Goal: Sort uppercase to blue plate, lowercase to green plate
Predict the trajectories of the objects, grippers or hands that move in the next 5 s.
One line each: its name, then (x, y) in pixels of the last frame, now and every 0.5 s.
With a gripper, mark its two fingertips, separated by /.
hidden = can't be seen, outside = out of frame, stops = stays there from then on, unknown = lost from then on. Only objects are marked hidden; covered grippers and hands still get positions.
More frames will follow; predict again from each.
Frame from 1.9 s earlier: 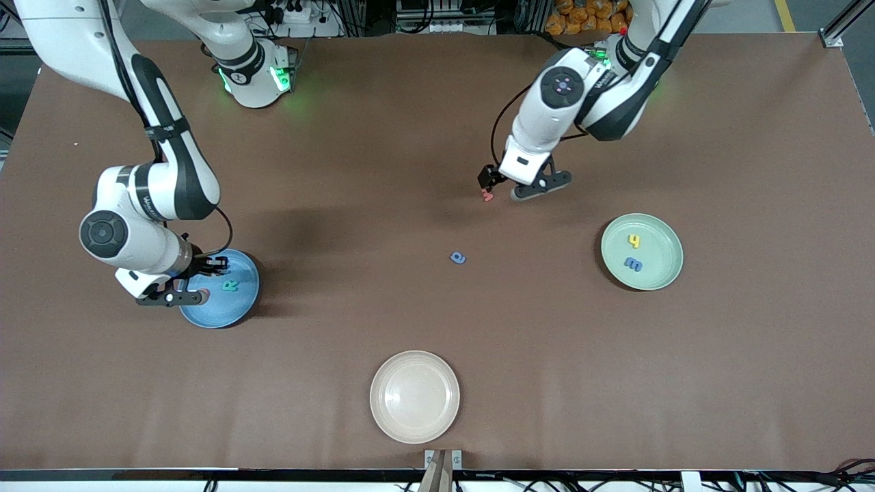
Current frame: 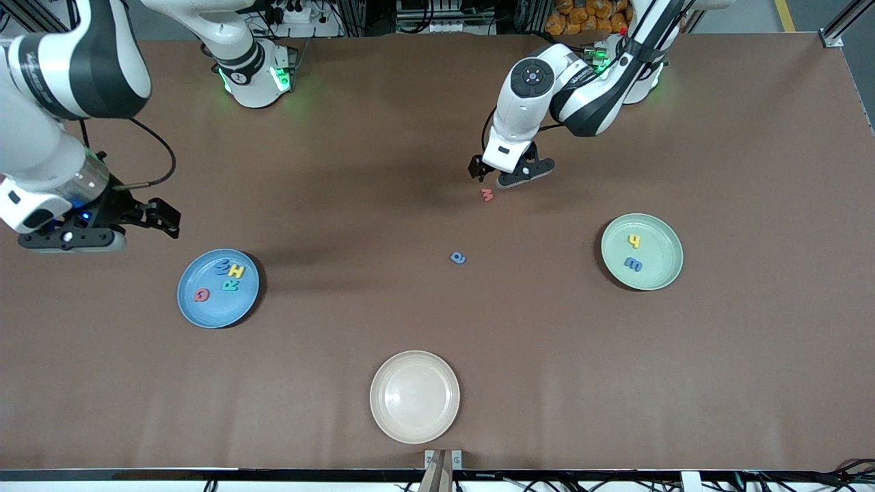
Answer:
robot's left gripper: (481, 180)/(514, 168) (481, 180)/(514, 168) (481, 180)/(514, 168) (481, 179)/(513, 168) (506, 204)/(540, 190) (508, 209)/(543, 195) (508, 209)/(543, 195) (508, 209)/(543, 195) (508, 209)/(543, 195) (506, 208)/(540, 193) (498, 209)/(532, 195)

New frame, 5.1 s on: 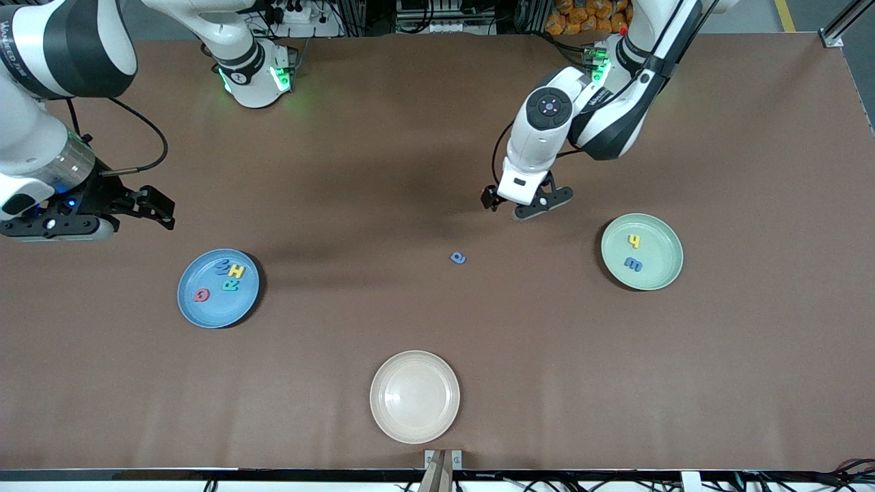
robot's left gripper: (495, 209)/(528, 195) (470, 194)/(503, 183) (468, 197)/(500, 187) (473, 199)/(503, 189) (476, 200)/(499, 192) (478, 200)/(497, 194) (479, 201)/(492, 197) (482, 203)/(492, 200) (527, 223)/(537, 221) (601, 238)/(613, 237) (619, 238)/(633, 237)
robot's right gripper: (119, 227)/(170, 225) (120, 227)/(171, 225) (116, 227)/(167, 226) (88, 217)/(141, 218) (54, 185)/(109, 188) (40, 174)/(95, 177) (43, 176)/(97, 179) (48, 178)/(102, 180) (62, 183)/(116, 183) (71, 188)/(124, 188) (75, 197)/(128, 197)

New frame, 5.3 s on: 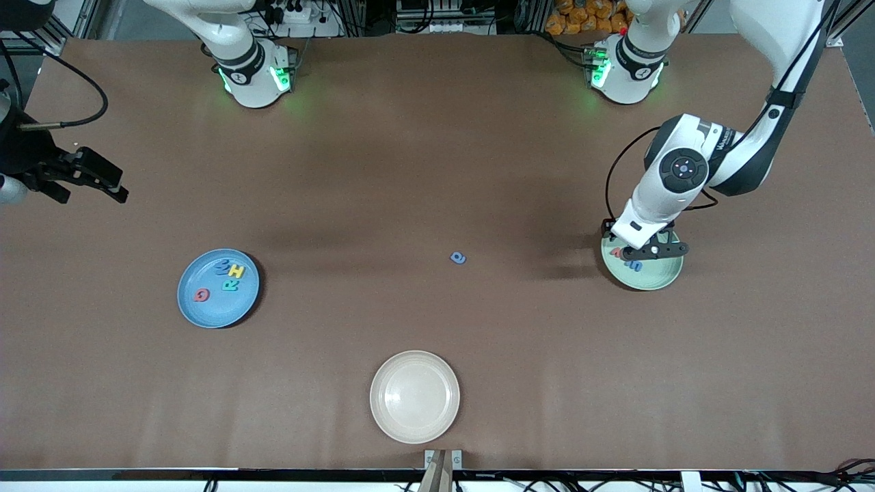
robot's left gripper: (613, 238)/(642, 235) (590, 240)/(622, 236) (518, 232)/(550, 227) (487, 247)/(514, 231) (474, 261)/(498, 239) (467, 265)/(489, 243) (457, 265)/(481, 242) (452, 267)/(475, 243) (449, 269)/(471, 245) (449, 270)/(466, 250) (451, 265)/(460, 254)
robot's right gripper: (71, 199)/(124, 198) (75, 203)/(128, 202) (78, 203)/(131, 202) (79, 203)/(132, 202) (78, 202)/(132, 201) (77, 201)/(130, 201) (74, 201)/(127, 201) (69, 201)/(122, 201) (56, 200)/(108, 202) (66, 201)/(119, 202) (90, 196)/(143, 195)

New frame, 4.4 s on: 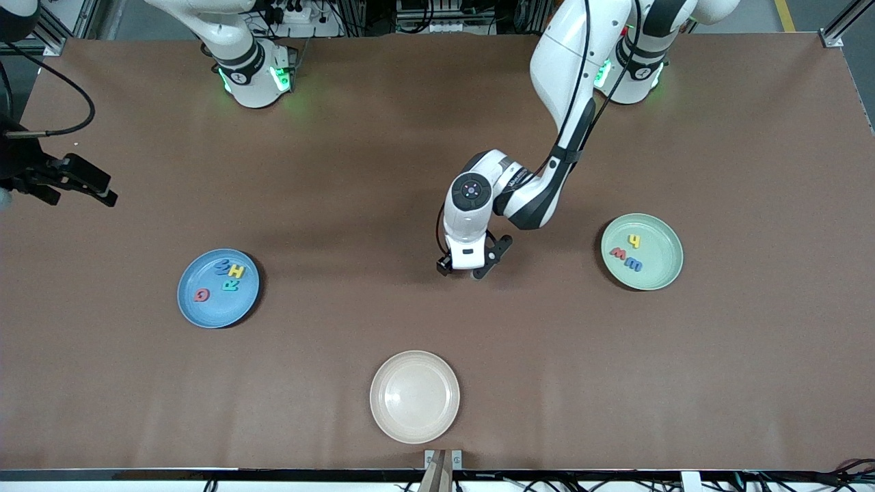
robot's left gripper: (449, 270)/(467, 249) (451, 266)/(462, 253) (453, 263)/(459, 256) (455, 263)/(462, 256) (497, 258)/(505, 252) (580, 251)/(591, 246) (628, 247)/(638, 243) (631, 250)/(651, 243) (668, 253)/(708, 245) (702, 241)/(749, 236) (729, 213)/(781, 207)
robot's right gripper: (61, 200)/(113, 202) (86, 199)/(139, 197) (96, 194)/(148, 192) (96, 194)/(149, 192) (106, 198)/(160, 194) (111, 207)/(163, 203) (71, 206)/(123, 207) (70, 206)/(123, 206) (77, 209)/(130, 209) (85, 212)/(137, 211) (86, 213)/(138, 212)

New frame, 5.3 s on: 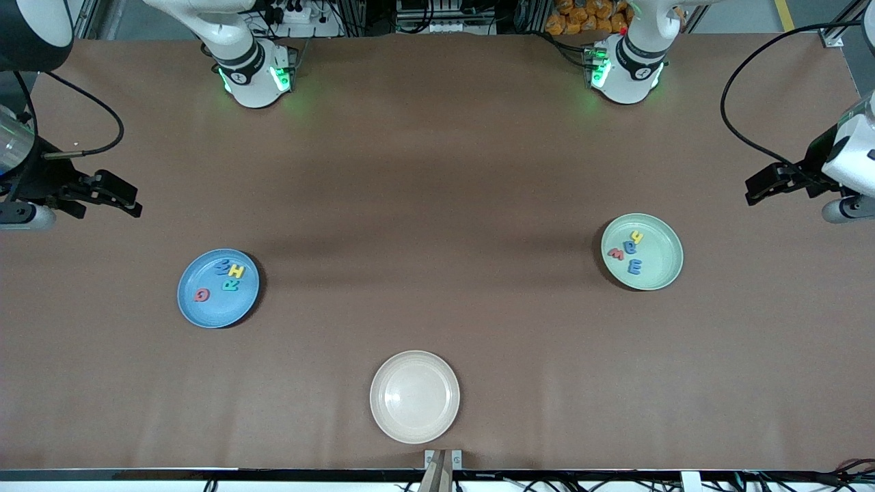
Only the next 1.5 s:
robot's left gripper: (749, 202)/(805, 194) (750, 180)/(803, 170) (745, 175)/(796, 164) (751, 164)/(803, 155)

